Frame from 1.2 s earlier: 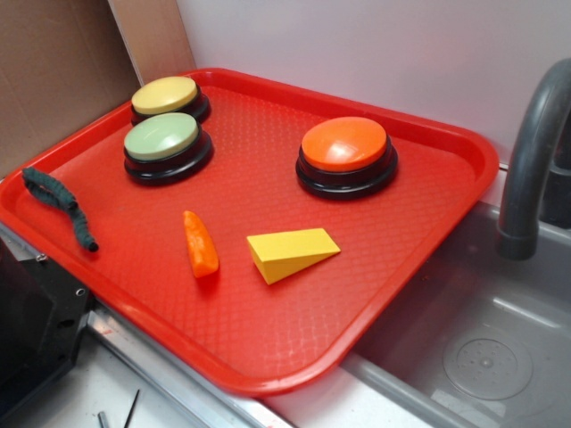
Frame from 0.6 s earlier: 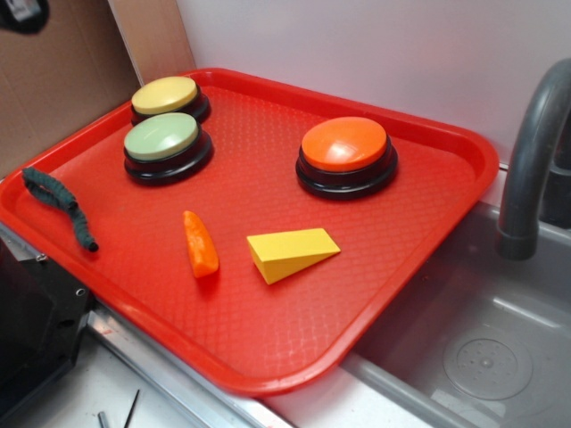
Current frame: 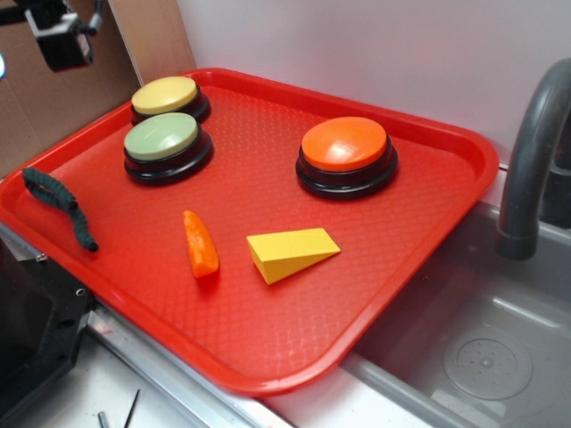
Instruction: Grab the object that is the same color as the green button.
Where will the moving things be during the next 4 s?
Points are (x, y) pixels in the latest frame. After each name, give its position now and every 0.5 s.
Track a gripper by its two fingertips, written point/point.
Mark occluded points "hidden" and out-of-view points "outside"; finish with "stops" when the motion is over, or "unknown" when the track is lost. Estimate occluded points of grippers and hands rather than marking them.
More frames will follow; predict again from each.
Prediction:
dark green rope: (60, 202) (60, 202) (60, 202) (60, 202) (60, 202) (59, 207) (52, 196) (34, 154) (21, 136)
robot's right gripper: (6, 80)/(78, 69) outside/(56, 112) outside/(58, 121) (17, 177)/(83, 159) (25, 203)/(88, 185) (42, 204)/(80, 193) (42, 193)/(67, 186) (6, 107)/(35, 103) outside/(1, 66)

